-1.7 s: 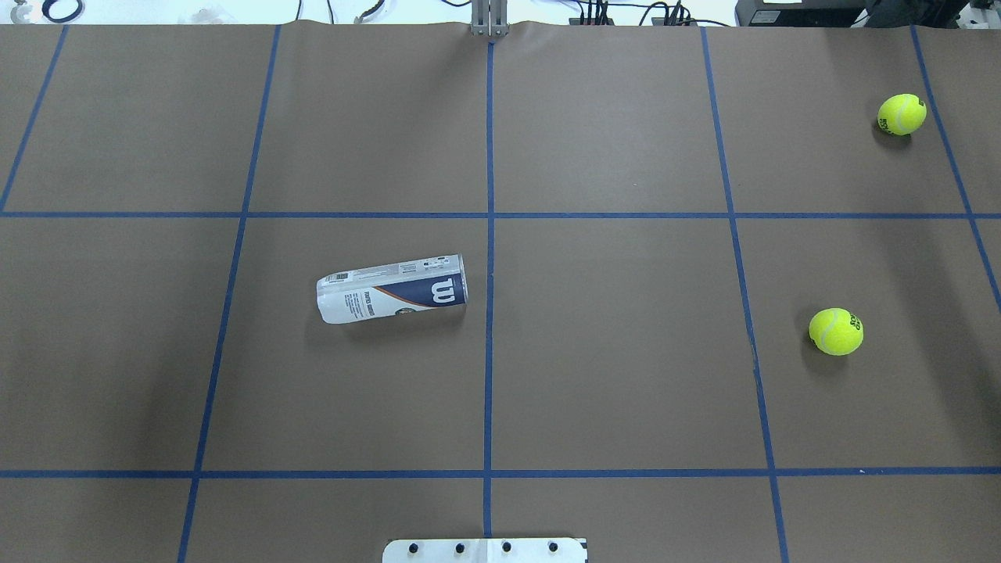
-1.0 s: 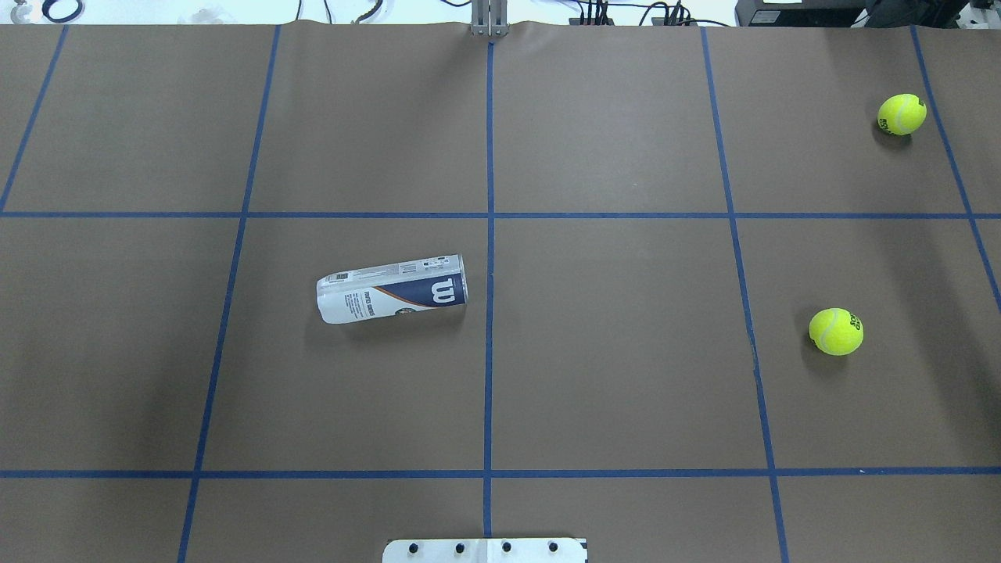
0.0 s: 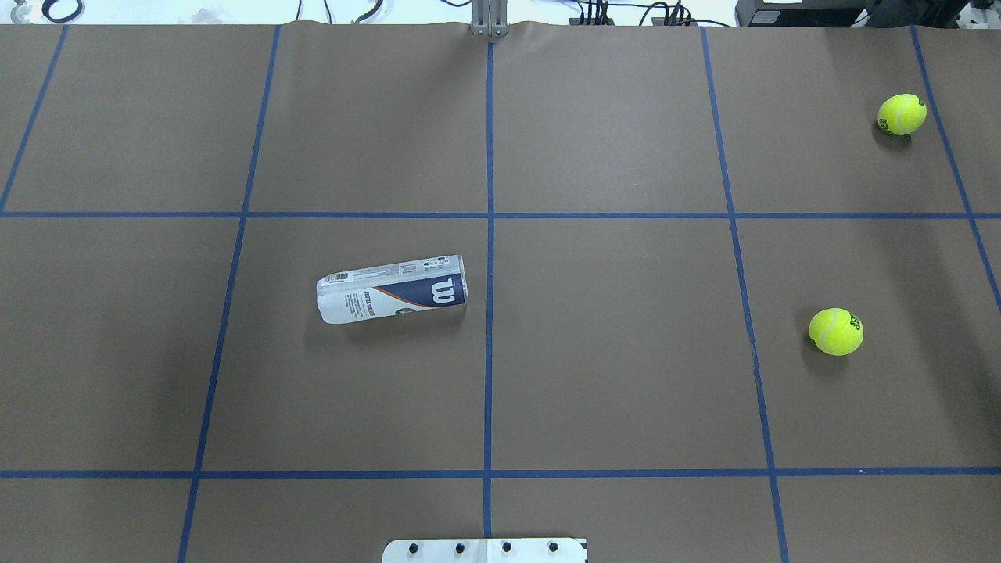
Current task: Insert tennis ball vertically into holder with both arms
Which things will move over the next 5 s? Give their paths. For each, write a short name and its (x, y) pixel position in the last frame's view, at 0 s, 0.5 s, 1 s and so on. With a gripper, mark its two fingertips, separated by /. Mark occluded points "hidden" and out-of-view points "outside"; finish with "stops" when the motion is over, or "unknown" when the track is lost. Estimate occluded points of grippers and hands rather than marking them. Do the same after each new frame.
robot's left gripper: outside outside/(6, 58) (234, 33)/(265, 80) (355, 112)/(375, 166) (407, 177)/(416, 236) (430, 229)/(430, 289) (437, 231)/(443, 290) (443, 231)/(451, 288) (441, 236)/(448, 291) (443, 243)/(450, 297) (444, 253)/(451, 306)

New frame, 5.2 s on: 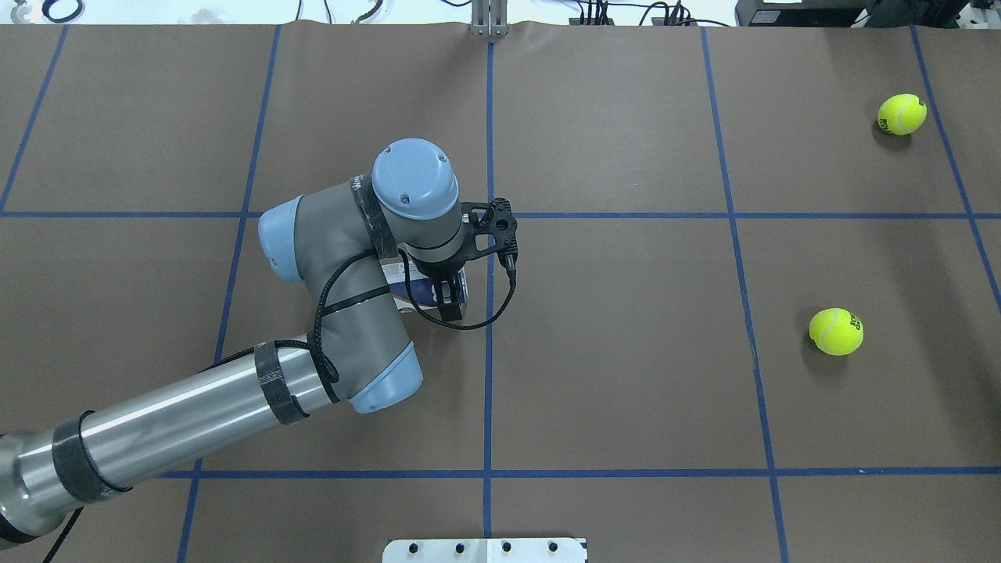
white and blue tennis ball can: (393, 289) (393, 291) (391, 289) (393, 286) (408, 255) (437, 206) (468, 187) (498, 184) (518, 191) (514, 217) (511, 237)
robot's left gripper: (444, 254)/(450, 307) (447, 260)/(454, 313) (453, 262)/(461, 313) (456, 261)/(463, 306) (470, 232)/(479, 277) (496, 157)/(511, 206) (533, 126)/(552, 175) (542, 100)/(566, 148) (537, 129)/(564, 175) (528, 158)/(554, 202) (525, 181)/(550, 224)

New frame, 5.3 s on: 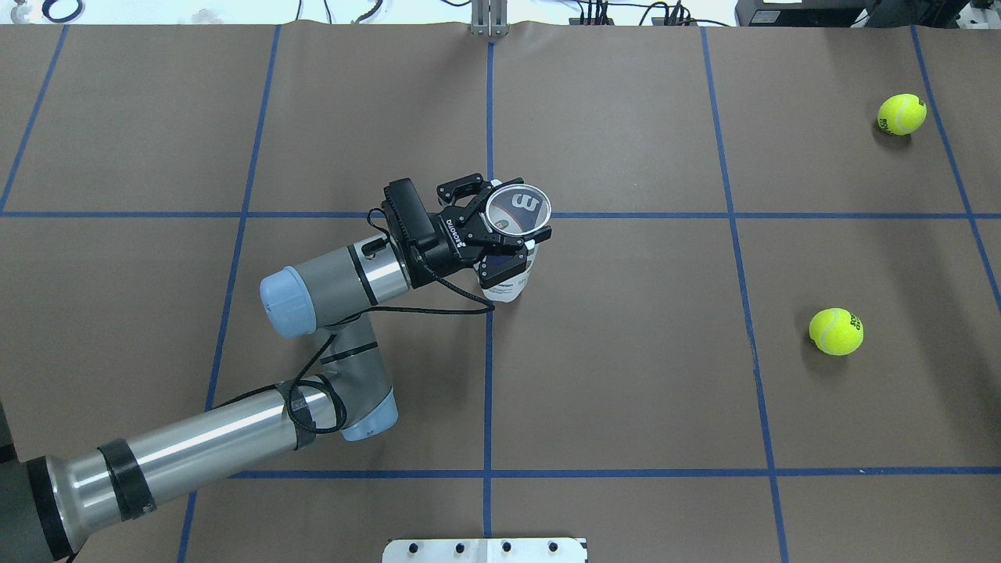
robot's left gripper: (524, 186)/(549, 229) (513, 192)/(536, 233) stops
robot's right gripper: outside outside outside outside outside outside outside (899, 222)/(966, 233) (850, 287)/(911, 294) (822, 313)/(883, 321) (816, 325)/(872, 331)

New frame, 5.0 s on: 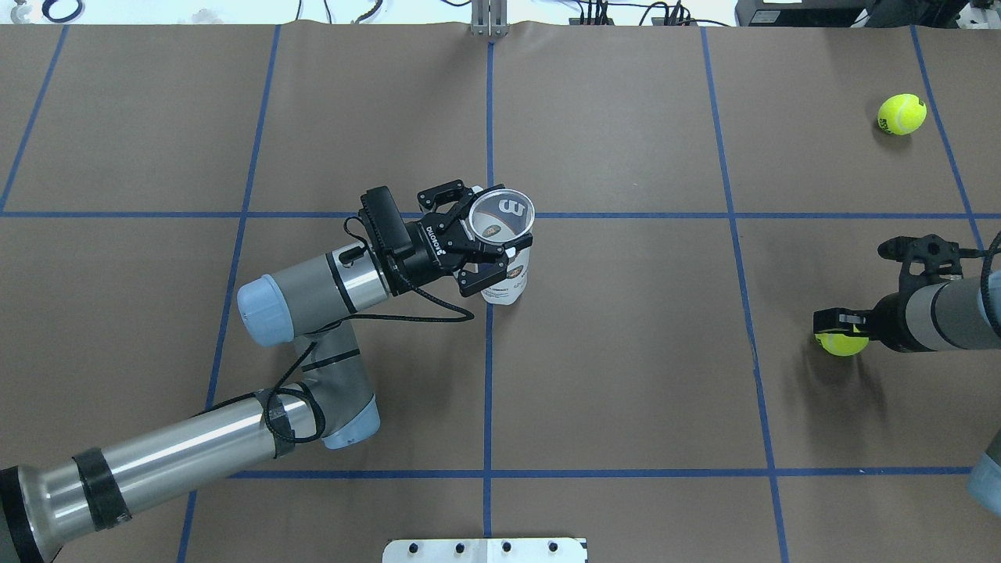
yellow tennis ball: (841, 332) (834, 325) (783, 280) (698, 213) (585, 177) (513, 159) (510, 179) (507, 198) (505, 209) (503, 217) (502, 220)
robot's right gripper: (816, 325)/(872, 331) (811, 325)/(853, 330) (777, 268)/(819, 278) (673, 203)/(722, 221) (556, 164)/(607, 189) (486, 144)/(536, 170) (476, 163)/(525, 186) (481, 182)/(531, 205) (483, 182)/(553, 213) (490, 169)/(562, 200) (503, 156)/(574, 186)

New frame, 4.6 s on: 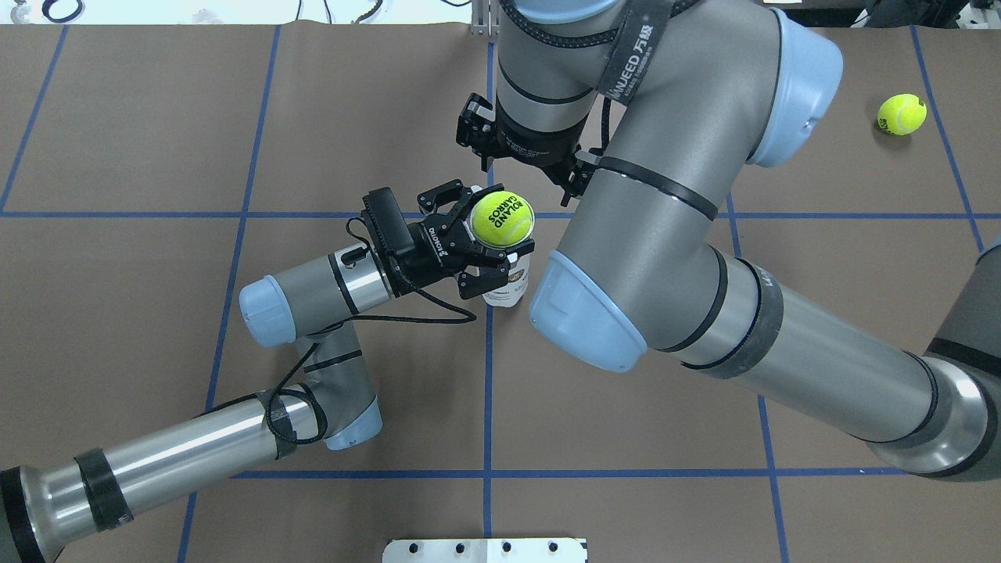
yellow tennis ball: (502, 219) (502, 220) (502, 221) (502, 221) (502, 221) (502, 221) (502, 224) (505, 270) (507, 274) stops
robot's left gripper: (506, 192)/(533, 241) (502, 189)/(532, 244) (497, 188)/(527, 243) (485, 195)/(514, 250) (485, 194)/(515, 250) (485, 195)/(515, 251) (485, 196)/(514, 251) (485, 196)/(514, 251) (484, 196)/(514, 252) (486, 200)/(516, 256) (488, 204)/(518, 260)
robot's right gripper: (492, 167)/(564, 198) (506, 153)/(578, 183) (531, 144)/(605, 172) (535, 145)/(609, 172) (527, 150)/(600, 177) (519, 188)/(552, 200) (517, 218)/(517, 218) (511, 218)/(511, 218) (531, 166)/(566, 179) (613, 107)/(689, 125) (728, 85)/(803, 86)

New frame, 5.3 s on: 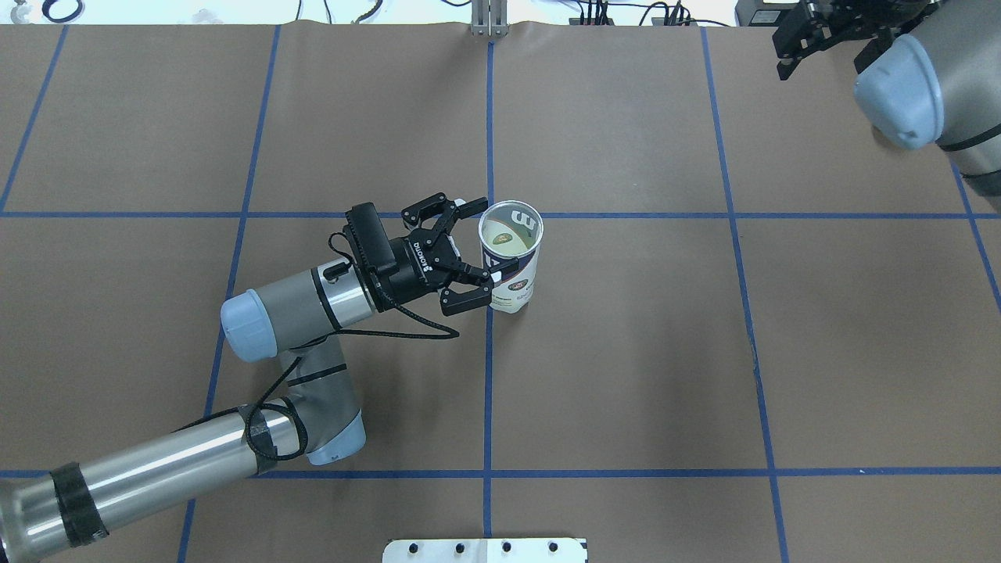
yellow tennis ball: hidden (901, 114) (901, 114) (901, 114) (902, 114) (901, 112) (896, 106) (835, 72) (736, 59) (634, 82) (574, 125)
robot's right gripper: (785, 75)/(856, 69) (848, 81)/(904, 71) (891, 106)/(943, 94) (899, 116)/(949, 102) (891, 118)/(942, 102) (884, 127)/(931, 110) (881, 117)/(918, 105) (817, 76)/(854, 77) (713, 51)/(747, 72) (613, 70)/(649, 105) (532, 127)/(571, 162)

